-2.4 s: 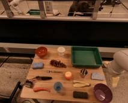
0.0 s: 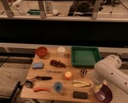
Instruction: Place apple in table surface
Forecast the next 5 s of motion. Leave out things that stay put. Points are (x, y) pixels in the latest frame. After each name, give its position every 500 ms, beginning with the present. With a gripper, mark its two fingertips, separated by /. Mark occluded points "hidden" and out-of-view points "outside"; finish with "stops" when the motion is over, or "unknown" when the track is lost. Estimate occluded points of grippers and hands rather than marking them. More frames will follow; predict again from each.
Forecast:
robot gripper: (88, 73)/(96, 92) (79, 71)/(87, 89) (74, 70)/(80, 86) (68, 69)/(75, 85) (64, 69)/(71, 82) (63, 69)/(69, 81) (62, 69)/(69, 81) (63, 68)/(69, 80) (63, 68)/(69, 80) (64, 69)/(69, 80) (66, 71)/(69, 79)

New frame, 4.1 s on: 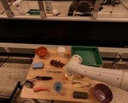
red-yellow apple: (68, 76) (68, 75) (68, 75) (68, 72) (68, 72) (68, 72) (67, 73) (68, 75) (68, 75) stops
robot gripper: (63, 68)/(69, 80) (65, 70)/(69, 79) (66, 71)/(69, 79) (66, 69)/(70, 76) (67, 68)/(71, 75) (67, 68)/(70, 75) (66, 70)/(69, 77) (66, 71)/(69, 79) (65, 71)/(69, 79) (65, 71)/(69, 79) (64, 70)/(70, 80)

